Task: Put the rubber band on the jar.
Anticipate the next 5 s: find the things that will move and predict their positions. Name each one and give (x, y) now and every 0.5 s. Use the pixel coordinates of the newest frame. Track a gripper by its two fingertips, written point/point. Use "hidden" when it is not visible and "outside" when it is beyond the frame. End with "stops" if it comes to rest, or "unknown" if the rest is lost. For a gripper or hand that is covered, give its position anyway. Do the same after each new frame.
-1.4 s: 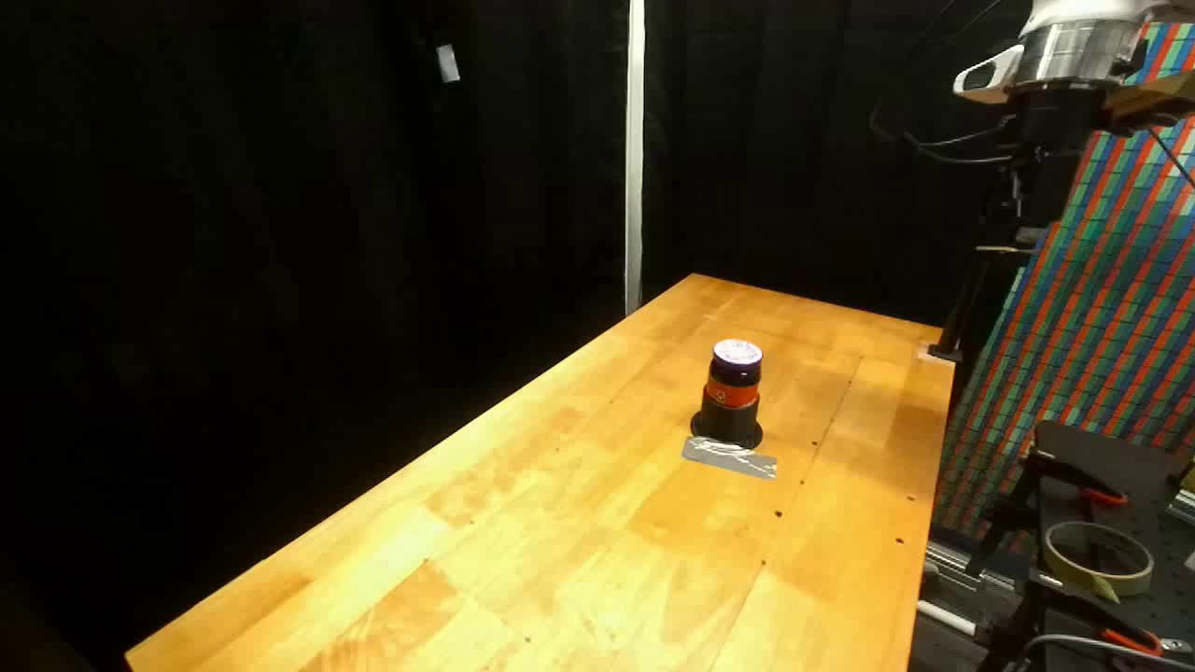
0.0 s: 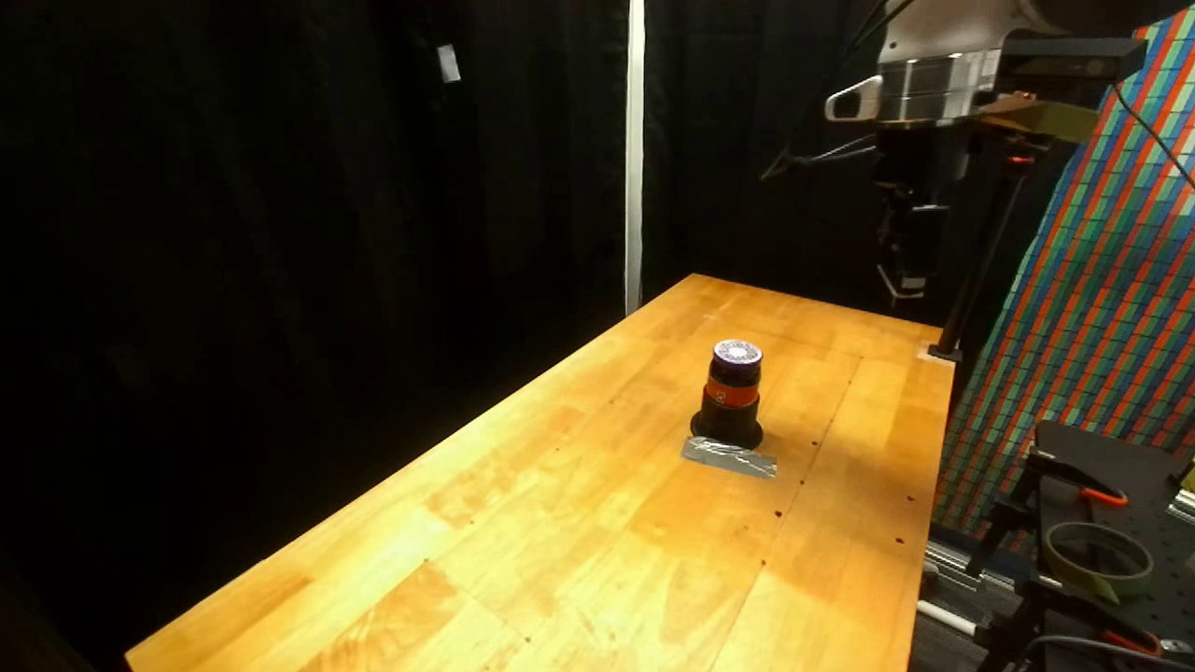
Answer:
thin tan rubber band: (896, 286) (783, 307) (737, 332) (722, 354) (730, 371) (736, 371) (740, 371) (741, 374) (741, 377) (746, 375) (738, 368)
gripper: (893, 274)/(910, 304) (788, 281)/(779, 309) (747, 310)/(729, 335) (727, 338)/(708, 367) (733, 363)/(716, 394) (744, 352)/(726, 383) (768, 356)/(749, 388) (786, 360)/(769, 387) (779, 381)/(772, 391) (790, 375)/(790, 375) (764, 353)/(764, 354)

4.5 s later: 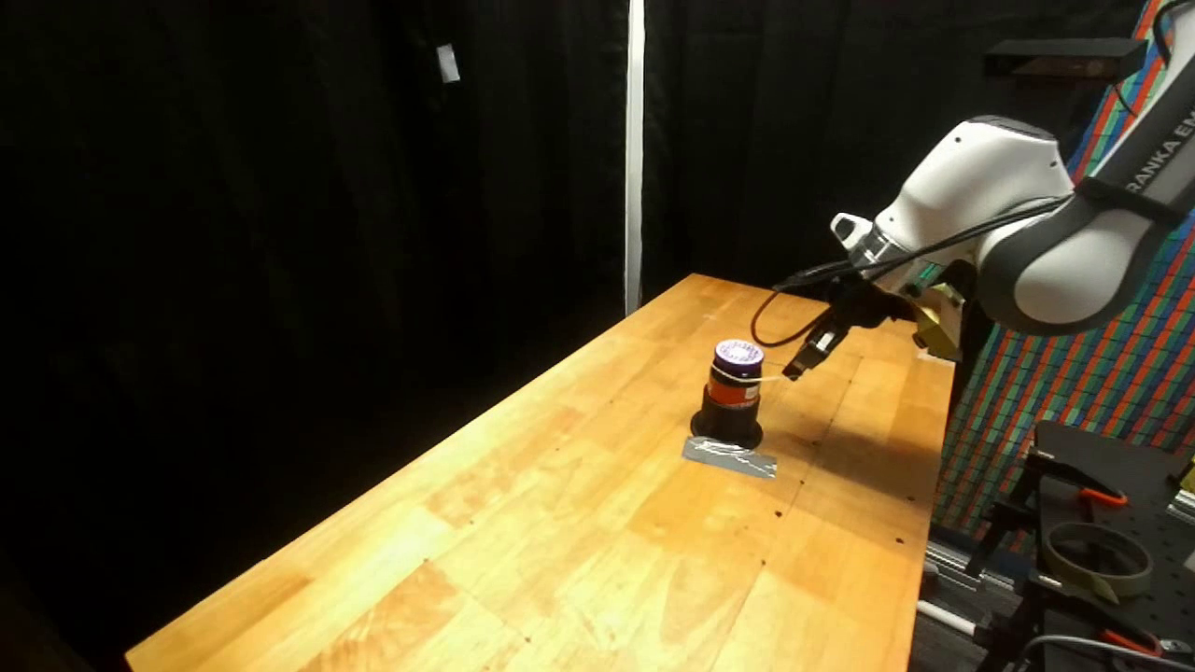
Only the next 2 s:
gripper: (788, 377)/(788, 377) (766, 353)/(766, 354) (754, 368)/(754, 369) (767, 370)/(766, 391) (834, 368)/(854, 420)

